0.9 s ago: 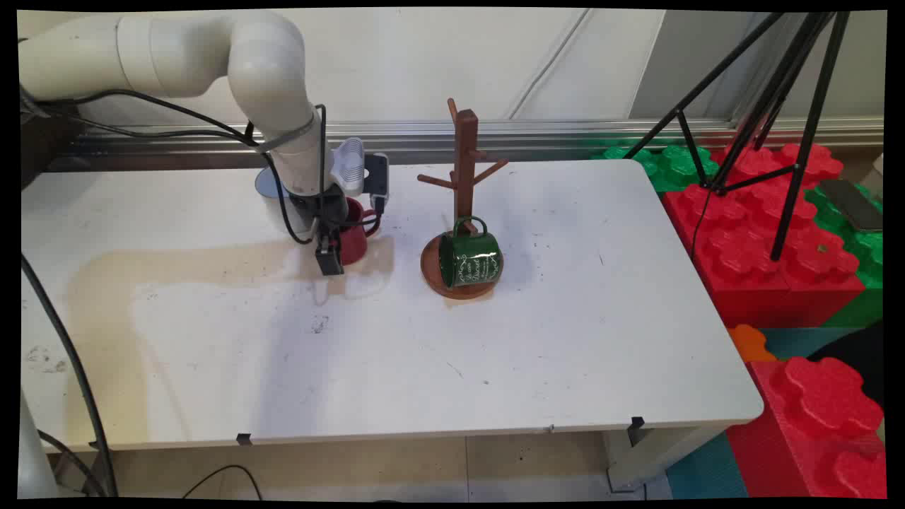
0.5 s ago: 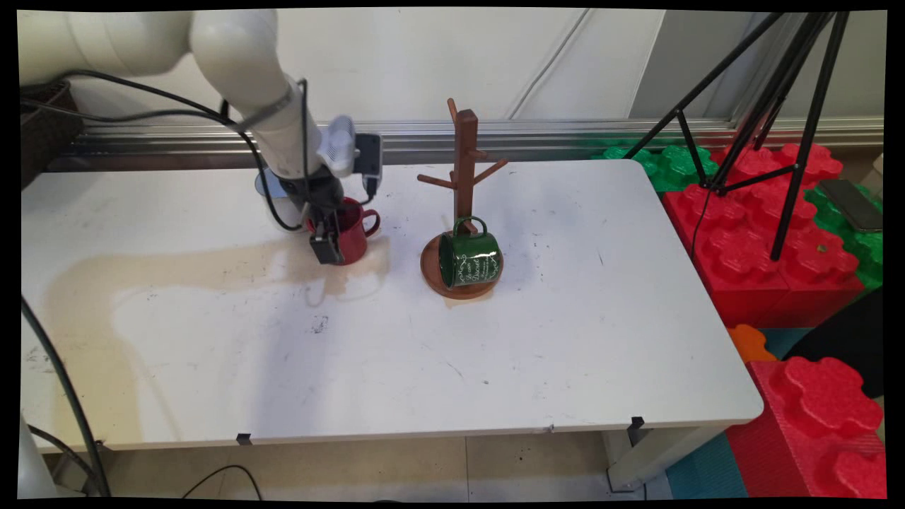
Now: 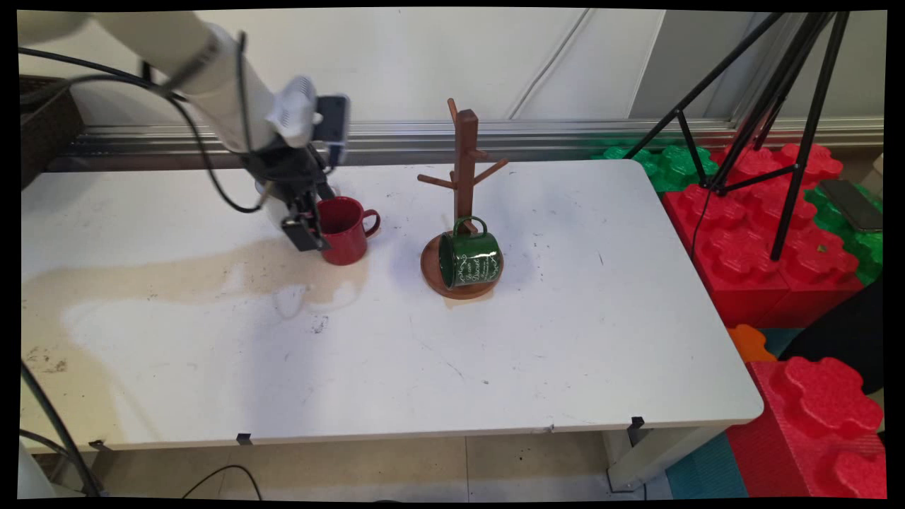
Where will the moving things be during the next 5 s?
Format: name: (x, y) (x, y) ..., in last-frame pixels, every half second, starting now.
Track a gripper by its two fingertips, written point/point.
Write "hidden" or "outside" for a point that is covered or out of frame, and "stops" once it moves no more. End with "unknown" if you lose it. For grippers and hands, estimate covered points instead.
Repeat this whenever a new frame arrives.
robot gripper: (327, 249)/(332, 197) (291, 251)/(298, 195) (287, 267)/(291, 207) (343, 281)/(333, 223) (406, 279)/(383, 226) (434, 276)/(405, 229) (451, 280)/(421, 236) (466, 284)/(435, 239) (480, 288)/(449, 241) (476, 280)/(455, 249) (470, 270)/(460, 257)

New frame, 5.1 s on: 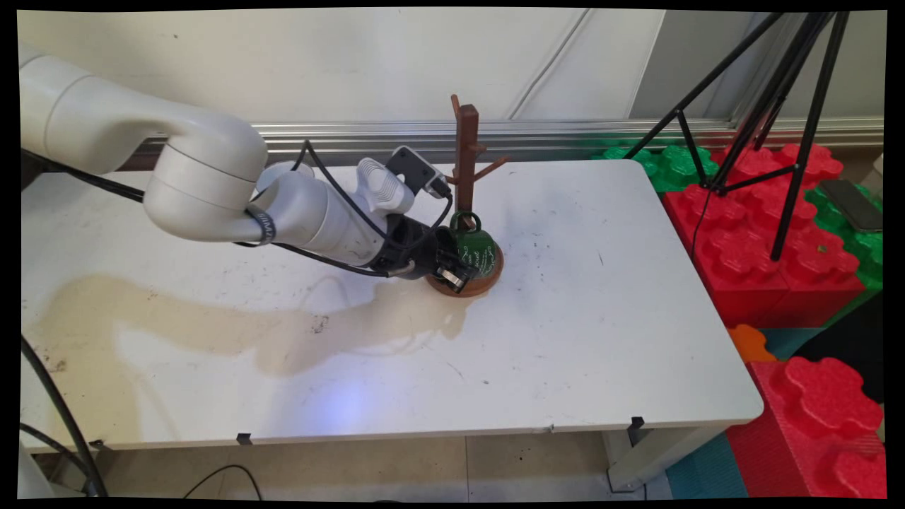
green mug: (467, 252) (471, 253) (478, 261) (469, 269) (433, 268) (382, 265) (335, 265) (291, 270) (262, 275) (251, 283) (249, 289)
robot gripper: (468, 267)/(461, 259) (472, 271)/(465, 262) (479, 282)/(472, 271) (469, 293)/(462, 281) (428, 293)/(424, 281) (373, 289)/(370, 277) (323, 289)/(322, 276) (281, 293)/(282, 281) (254, 298)/(256, 285) (245, 305)/(246, 293) (244, 310)/(245, 299)

